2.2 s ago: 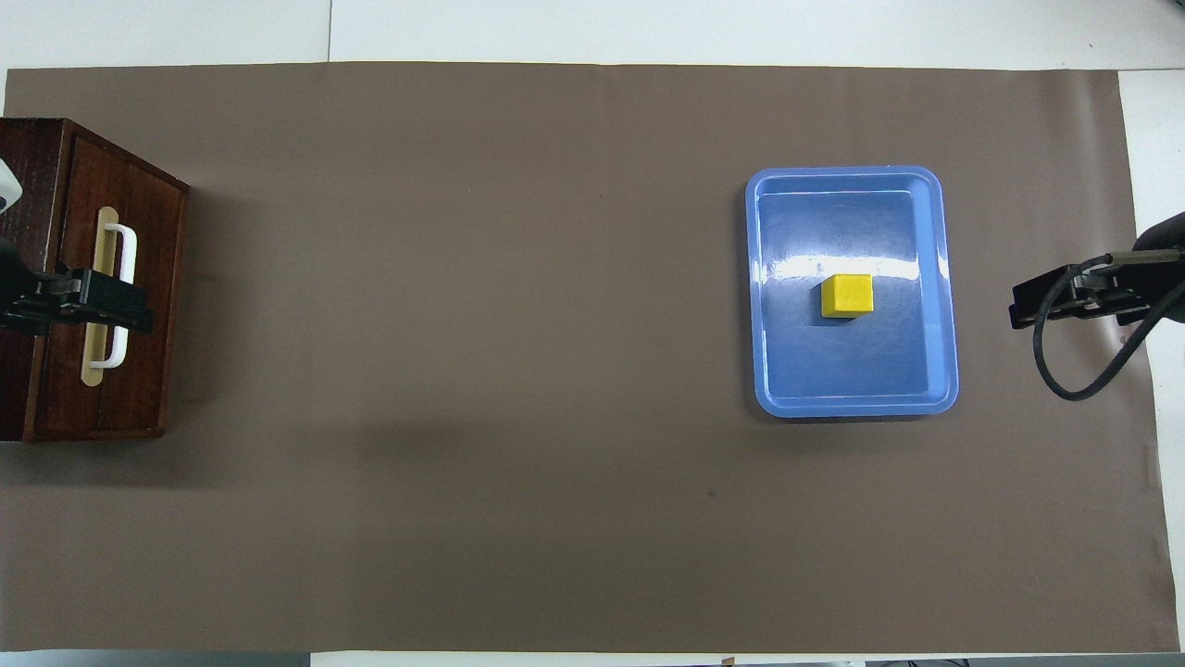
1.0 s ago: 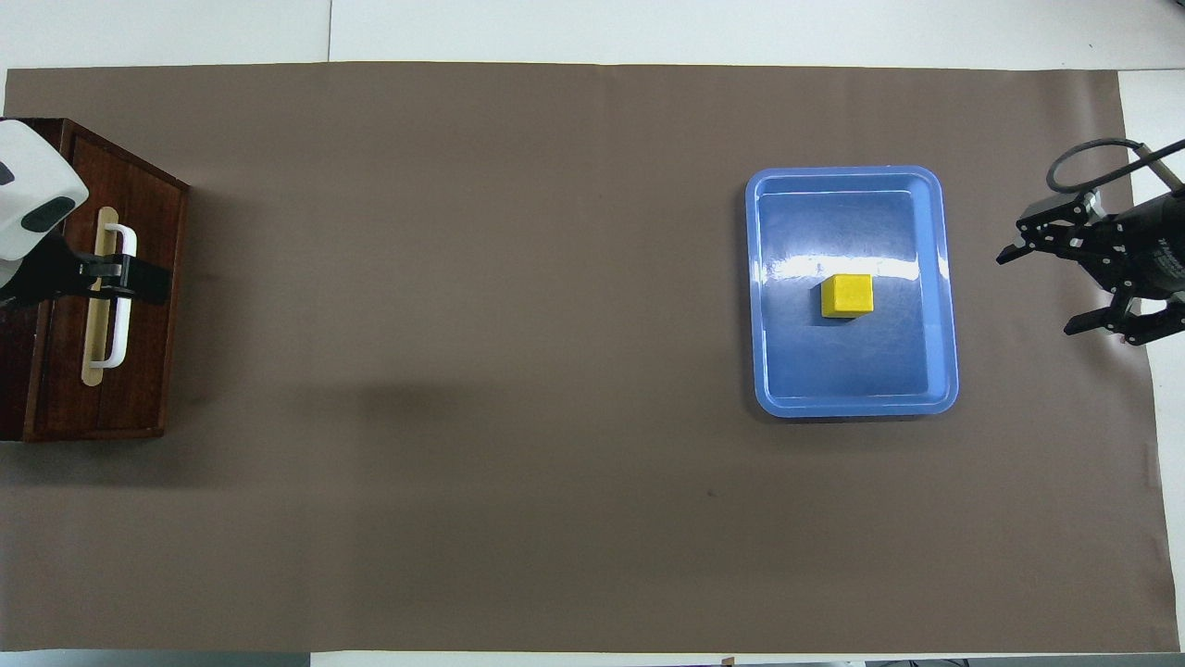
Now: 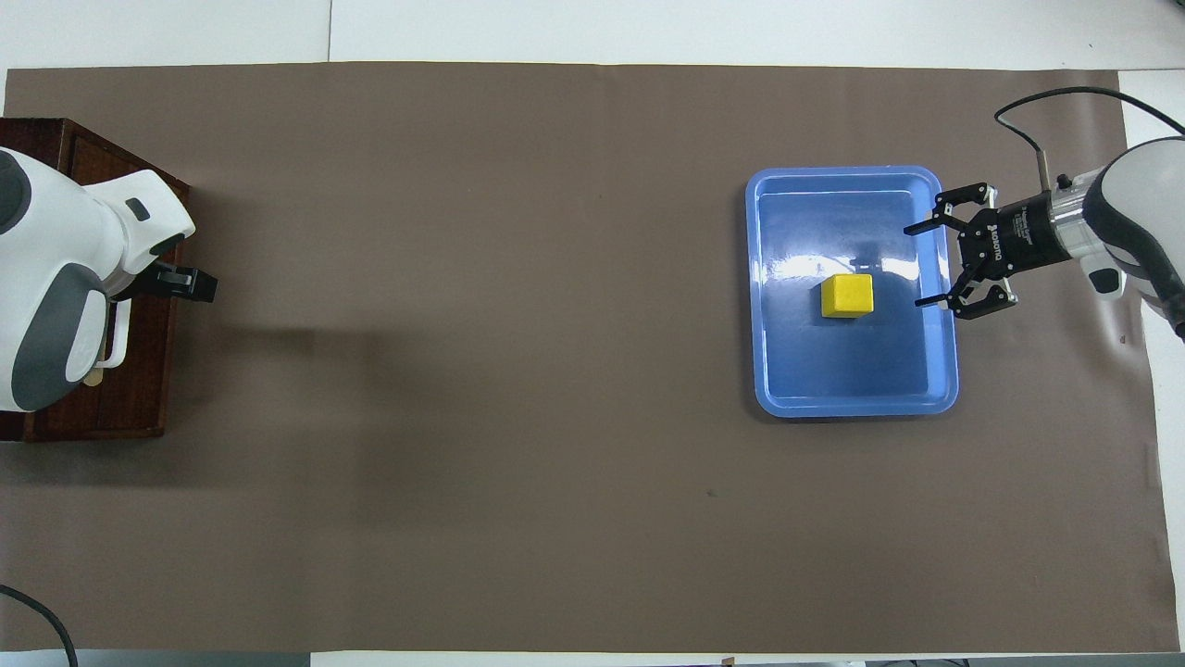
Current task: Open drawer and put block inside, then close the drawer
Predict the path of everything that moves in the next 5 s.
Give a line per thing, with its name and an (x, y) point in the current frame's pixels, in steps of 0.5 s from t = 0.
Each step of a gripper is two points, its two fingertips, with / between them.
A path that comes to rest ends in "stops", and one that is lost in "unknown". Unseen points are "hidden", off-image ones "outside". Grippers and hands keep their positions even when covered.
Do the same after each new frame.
yellow block: (848, 295) (848, 295) (848, 295) (848, 295) (848, 295) (848, 295) (848, 295) (845, 299) (843, 280) (736, 261) (642, 267)
wooden drawer with white handle: (67, 283) (67, 283) (67, 283) (93, 284) (123, 285) (135, 287) stops
robot's left gripper: (199, 289)/(114, 274) (201, 297)/(120, 284) (214, 295)/(134, 283) (272, 288)/(194, 277) (314, 289)/(237, 280) (327, 292)/(250, 284) (307, 268)/(222, 261) (318, 234)/(235, 262) (317, 205)/(270, 282) (345, 211)/(340, 300) (445, 210)/(460, 294)
robot's right gripper: (917, 300)/(907, 235) (898, 321)/(889, 257) (889, 317)/(885, 255) (871, 322)/(869, 260) (864, 328)/(860, 266) (862, 332)/(857, 270) (859, 329)/(854, 275) (853, 321)/(850, 285) (853, 301)/(848, 263) (755, 281)/(745, 240) (637, 285)/(632, 243)

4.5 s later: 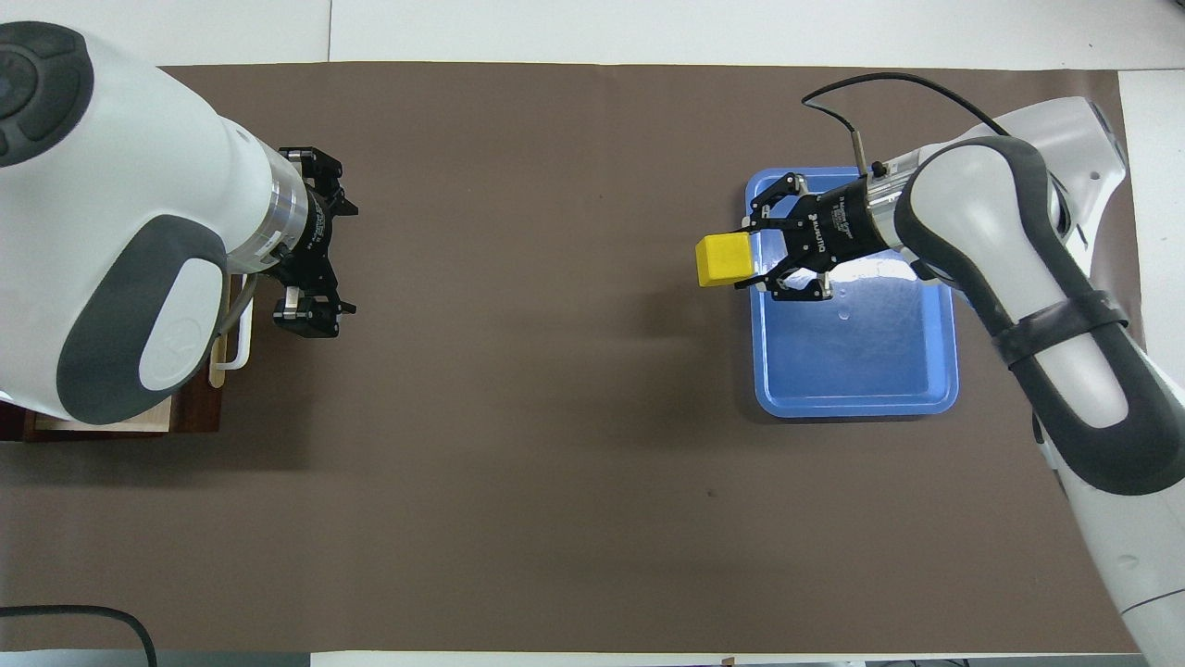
yellow block: (724, 259) (634, 268) (563, 276) (564, 273) (565, 271) hidden hidden hidden (535, 263) (383, 236) (192, 231)
robot's left gripper: (348, 212)/(346, 301) (460, 206)/(476, 288) (517, 220)/(533, 302) (527, 239)/(539, 317) (538, 234)/(550, 310) (553, 240)/(559, 315) (548, 236)/(552, 310) (543, 247)/(545, 294) (539, 247)/(542, 291) (397, 218)/(395, 266) (136, 195)/(126, 247)
robot's right gripper: (743, 281)/(733, 240) (626, 289)/(622, 247) (582, 301)/(580, 259) (582, 296)/(580, 253) (582, 294)/(580, 252) (571, 293)/(571, 251) (571, 293)/(571, 251) (567, 297)/(567, 254) (579, 297)/(580, 229) (718, 269)/(712, 192) (891, 297)/(851, 222)

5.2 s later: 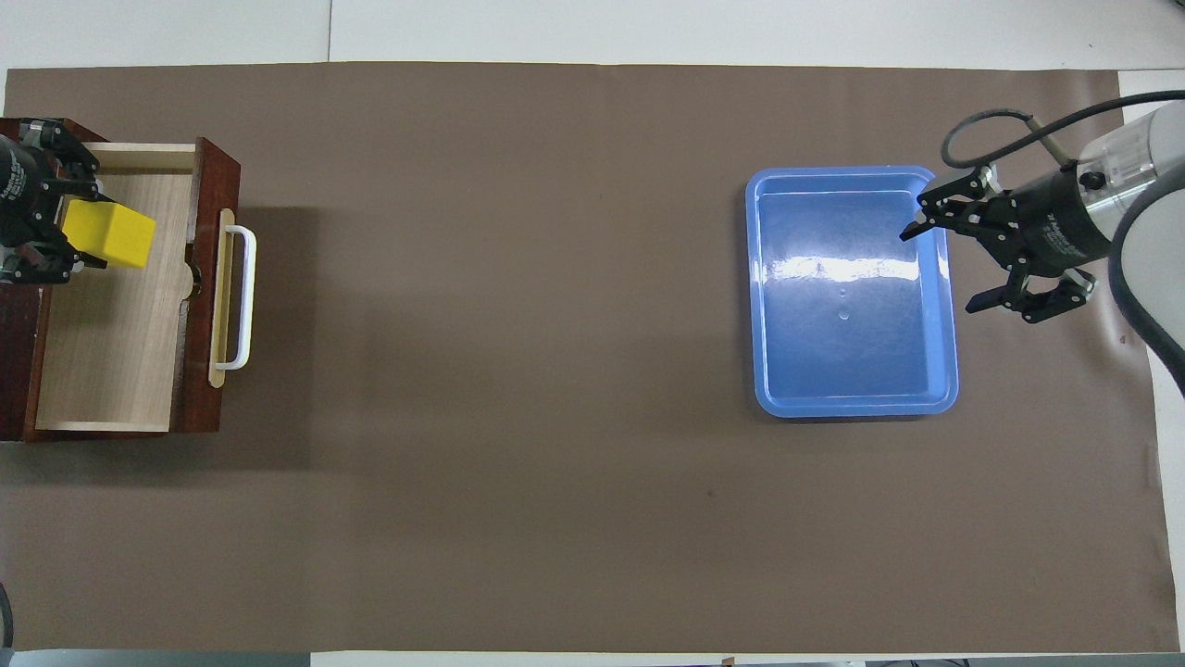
yellow block: (109, 233) (128, 269) (149, 290) (150, 291) (150, 291) (147, 291) (117, 289) hidden hidden hidden hidden
wooden drawer with white handle: (135, 287) (135, 287) (135, 287) (135, 287) (135, 287) (133, 287) (114, 285) (77, 283) (69, 283) stops
robot's left gripper: (114, 209)/(102, 259) (133, 246)/(123, 290) (153, 267)/(142, 309) (133, 234)/(114, 310) (211, 223)/(196, 302) (237, 254)/(224, 328) (192, 243)/(180, 318) (106, 240)/(97, 316) (87, 243)/(80, 319) (110, 248)/(71, 325) (134, 302)/(40, 342)
robot's right gripper: (972, 300)/(912, 235) (1077, 318)/(981, 290) (1095, 314)/(995, 310) (1097, 303)/(998, 308) (1105, 303)/(1005, 312) stops

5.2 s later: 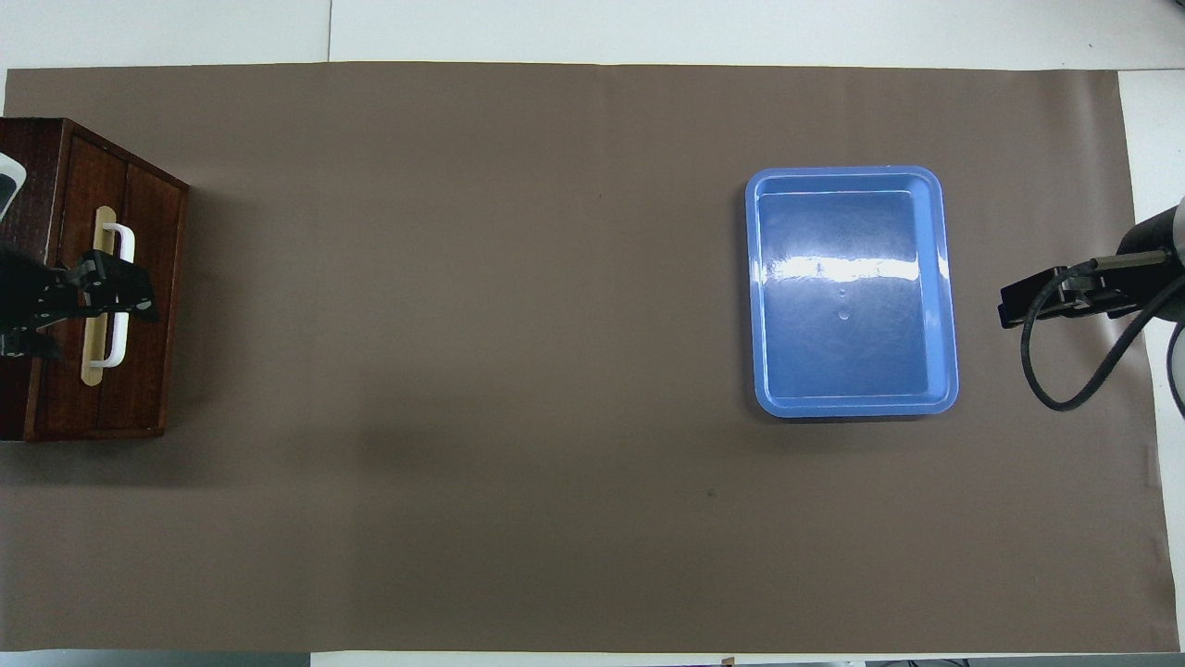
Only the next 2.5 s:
robot's left gripper: (152, 309)/(61, 345) (172, 323)/(79, 344) (168, 304)/(71, 320) stops

